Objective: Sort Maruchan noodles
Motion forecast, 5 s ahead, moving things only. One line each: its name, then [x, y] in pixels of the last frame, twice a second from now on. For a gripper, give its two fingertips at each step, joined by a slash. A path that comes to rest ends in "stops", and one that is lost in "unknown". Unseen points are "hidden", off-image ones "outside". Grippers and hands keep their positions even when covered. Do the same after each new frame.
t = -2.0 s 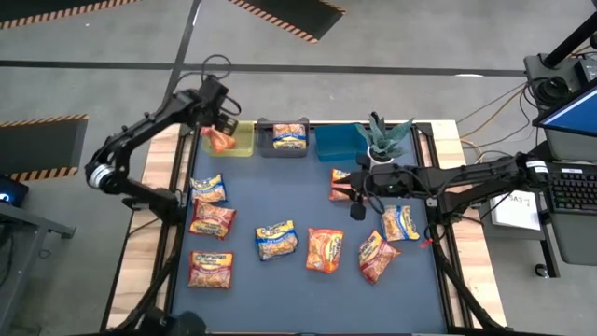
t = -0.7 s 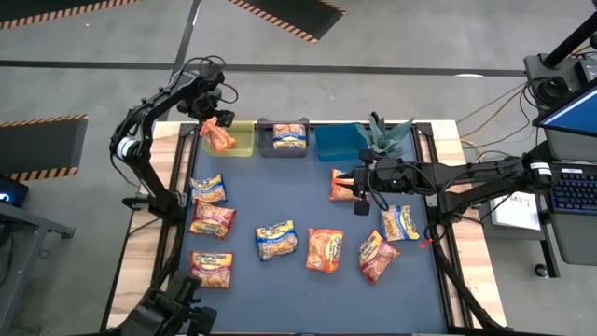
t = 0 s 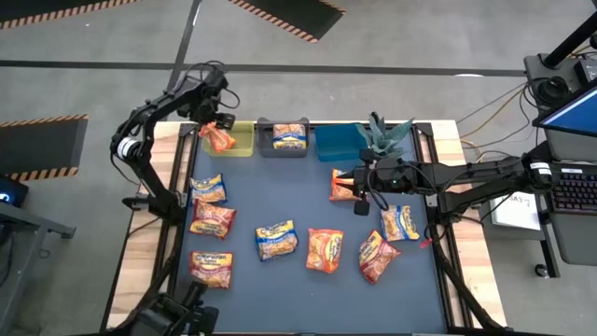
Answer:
robot's left gripper: [206, 125]/[217, 128] [209, 129]/[213, 131] [205, 119]/[205, 119] [225, 127]/[225, 127] [223, 142]/[223, 142] [218, 147]/[218, 147] [227, 138]/[227, 138] [260, 180]/[260, 180] [268, 224]/[268, 224] [277, 220]/[277, 220] [279, 215]/[279, 215]
robot's right gripper: [335, 183]/[336, 179] [335, 183]/[336, 179] [335, 183]/[336, 179] [335, 183]/[336, 179] [335, 183]/[335, 178] [335, 183]/[335, 178] [335, 182]/[335, 178] [335, 182]/[335, 178] [334, 183]/[335, 179] [347, 225]/[348, 223] [376, 240]/[377, 237]

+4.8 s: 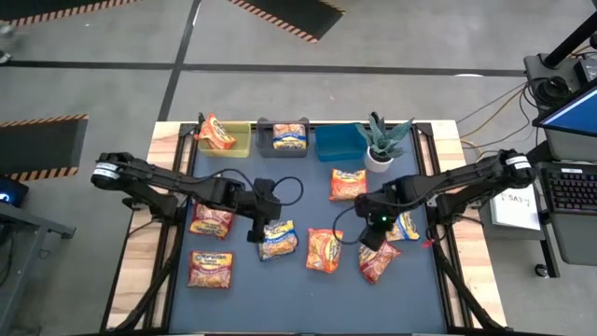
dark red noodle packet: [377, 257] [377, 257] [375, 256] [373, 253] [364, 242] [339, 217] [325, 212] [311, 206] [301, 203] stops
robot's left gripper: [278, 216]/[278, 216] [280, 215]/[280, 215] [282, 215]/[282, 215] [284, 214]/[284, 214] [295, 210]/[295, 210] [303, 197]/[304, 206] [302, 191]/[304, 207] [296, 190]/[299, 206] [295, 193]/[297, 207] [295, 198]/[296, 203] [295, 196]/[296, 201]
robot's right gripper: [370, 240]/[372, 238] [379, 242]/[382, 236] [376, 251]/[379, 237] [369, 247]/[370, 242] [364, 233]/[364, 232] [339, 205]/[339, 205] [324, 200]/[324, 199] [308, 199]/[308, 199] [301, 198]/[301, 197] [299, 203]/[301, 196] [308, 203]/[310, 191]

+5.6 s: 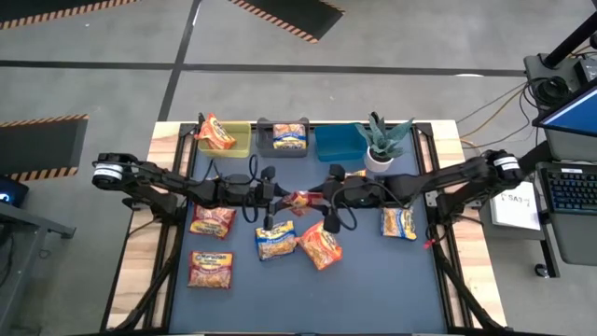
dark red noodle packet: [300, 202] [300, 202] [299, 203] [301, 203] [310, 191] [320, 154] [324, 140] stops
robot's left gripper: [297, 199]/[297, 204] [297, 199]/[297, 204] [297, 199]/[297, 204] [297, 190]/[297, 205] [287, 173]/[289, 190] [266, 151]/[271, 169] [257, 138]/[265, 153] stops
robot's right gripper: [306, 204]/[308, 192] [302, 203]/[303, 197] [303, 201]/[303, 200] [306, 201]/[306, 200] [311, 189]/[312, 188] [319, 148]/[319, 148] [331, 120]/[331, 120] [318, 125]/[318, 125] [318, 128]/[319, 127] [311, 126]/[318, 121] [322, 154]/[329, 146]

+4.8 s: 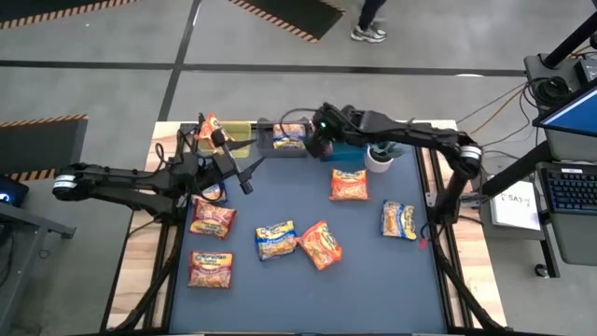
blue noodle packet: [208, 189] [208, 189] [208, 189] [208, 189] [209, 189] [211, 184] [217, 182] [222, 183] stops
robot's left gripper: [258, 140]/[266, 155] [260, 140]/[268, 153] [235, 170]/[245, 177] [223, 188]/[231, 194] [217, 189]/[225, 195] [220, 190]/[224, 193] [260, 187]/[260, 188] [244, 192]/[248, 196] [235, 185]/[243, 194] [237, 185]/[240, 190] [237, 187]/[240, 190]
robot's right gripper: [317, 133]/[324, 127] [327, 184]/[331, 175] [336, 181]/[339, 172] [332, 183]/[335, 173] stops

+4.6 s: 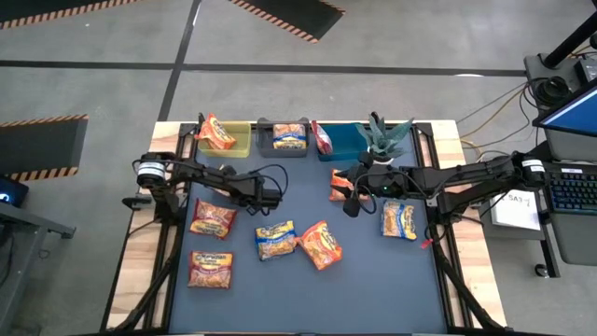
blue noodle packet: [225, 182] [225, 182] [247, 188] [268, 194] [278, 196] [278, 197] [278, 197] [278, 197] stops
robot's left gripper: [237, 186]/[240, 190] [237, 187]/[240, 190] [246, 190]/[246, 190] [282, 208]/[282, 209] [279, 205]/[279, 214] [264, 195]/[266, 202] [261, 182]/[267, 194] [263, 183]/[270, 194] [268, 186]/[275, 196] [272, 188]/[275, 192] [274, 188]/[276, 192]

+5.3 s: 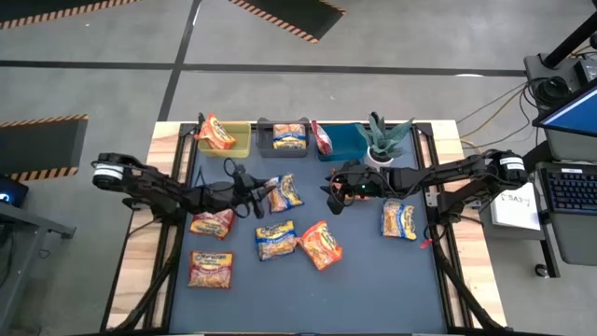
blue noodle packet: [284, 192] [268, 136] [271, 127] [261, 122] [263, 125] [264, 128] stops
robot's left gripper: [273, 181]/[275, 185] [255, 131]/[259, 134] [264, 123]/[268, 126] [259, 121]/[262, 123] [262, 122]/[265, 125] [261, 123]/[266, 127] [257, 121]/[266, 127] [283, 204]/[280, 219] [268, 183]/[271, 196] [271, 207]/[271, 220] [276, 229]/[276, 241]
robot's right gripper: [320, 187]/[324, 180] [320, 187]/[324, 179] [321, 187]/[324, 180] [321, 187]/[325, 180] [321, 187]/[325, 180] [321, 187]/[325, 180] [321, 188]/[325, 180] [322, 205]/[325, 198] [371, 201]/[376, 197] [363, 208]/[367, 204] [334, 230]/[335, 223]

